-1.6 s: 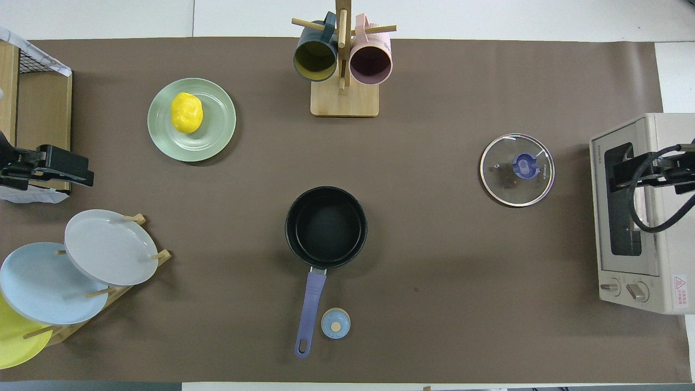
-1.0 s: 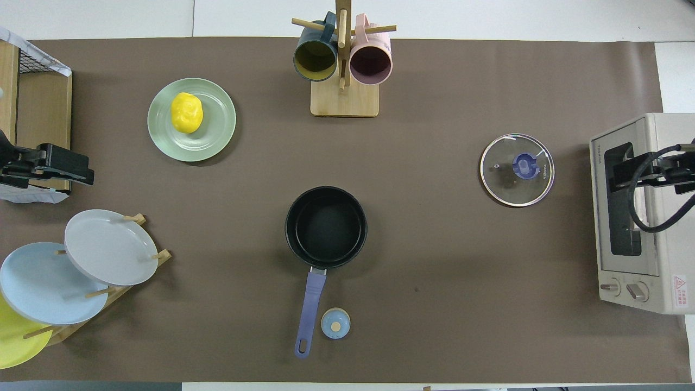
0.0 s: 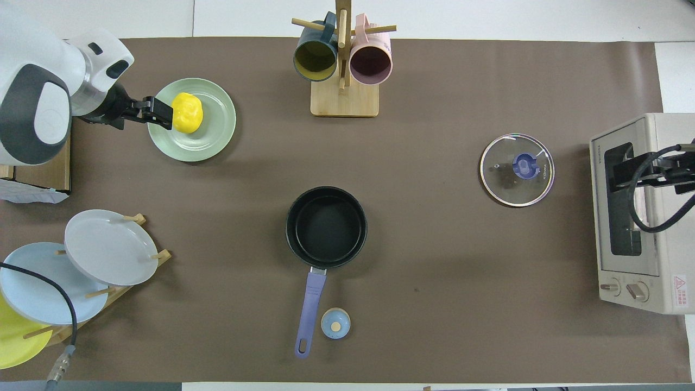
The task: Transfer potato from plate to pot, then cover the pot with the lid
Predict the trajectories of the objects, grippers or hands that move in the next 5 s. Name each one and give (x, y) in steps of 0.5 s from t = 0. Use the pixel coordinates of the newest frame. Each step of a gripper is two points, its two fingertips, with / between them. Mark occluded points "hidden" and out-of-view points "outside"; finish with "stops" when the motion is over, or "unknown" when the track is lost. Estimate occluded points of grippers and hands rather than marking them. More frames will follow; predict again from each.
yellow potato: (187, 113) (187, 113) (187, 113) (187, 113) (186, 112) (183, 110) (187, 127) (249, 191) (318, 226) (334, 234) (332, 236)
robot's left gripper: (166, 123)/(121, 124) (188, 103)/(149, 101) (196, 105)/(159, 102) (202, 112)/(165, 108) (200, 110)/(166, 107) (195, 108)/(168, 105) (184, 119)/(151, 121) (292, 194)/(257, 199) (349, 231)/(319, 234) (348, 224)/(320, 228) (344, 228)/(317, 231)
robot's right gripper: (676, 187)/(614, 186) (676, 187)/(614, 186) (676, 187)/(614, 186) (676, 187)/(614, 186) (676, 187)/(614, 186) (676, 187)/(614, 186) (670, 178)/(609, 181) (608, 162)/(559, 167) (556, 152)/(515, 165) (545, 157)/(509, 173) (537, 153)/(502, 168)

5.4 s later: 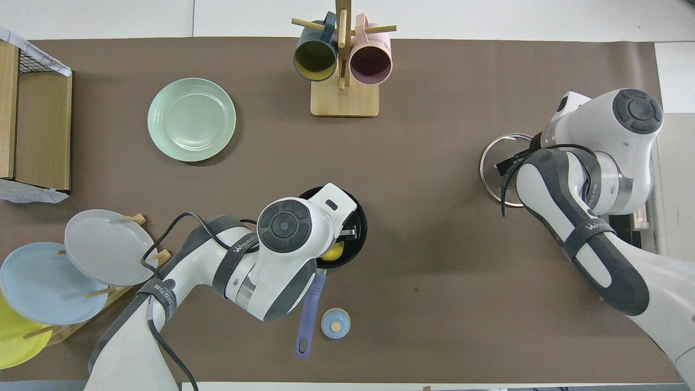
glass lid with blue knob: (517, 169) (517, 169) (517, 169) (518, 169) (517, 166) (457, 168) (379, 200) (337, 220) (328, 224) stops
robot's left gripper: (343, 232)/(316, 235) (346, 233)/(316, 235) (350, 233)/(311, 235) (329, 215)/(285, 217) (212, 172)/(158, 177) (96, 170)/(38, 169) (80, 177)/(17, 175) (82, 158)/(18, 165) (91, 157)/(28, 163) (92, 169)/(29, 174) (96, 169)/(33, 174)
robot's right gripper: (537, 154)/(503, 168) (539, 155)/(505, 169) (533, 159)/(508, 169) (530, 160)/(509, 169) (530, 157)/(508, 165) (474, 159)/(449, 164) (382, 192)/(354, 193) (352, 210)/(324, 210) (341, 217)/(314, 217) (340, 221)/(314, 222) (342, 223)/(315, 224)

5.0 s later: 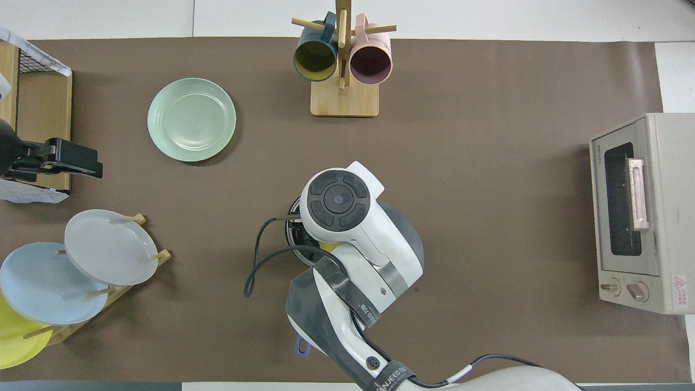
robot's left gripper: (96, 169)/(33, 174) (92, 171)/(29, 172) (91, 171)/(28, 172) (91, 172)/(28, 172) (89, 172)/(25, 172) (83, 173)/(18, 174) (81, 180)/(16, 180) (90, 187)/(27, 188) stops
robot's right gripper: (342, 223)/(315, 224) (341, 223)/(315, 223) (340, 223)/(314, 223) (341, 223)/(313, 223) (365, 202)/(320, 200) (504, 171)/(449, 171) (586, 178)/(527, 181) (624, 187)/(562, 187) (641, 188)/(580, 188) (642, 186)/(581, 188) (649, 185)/(587, 187)

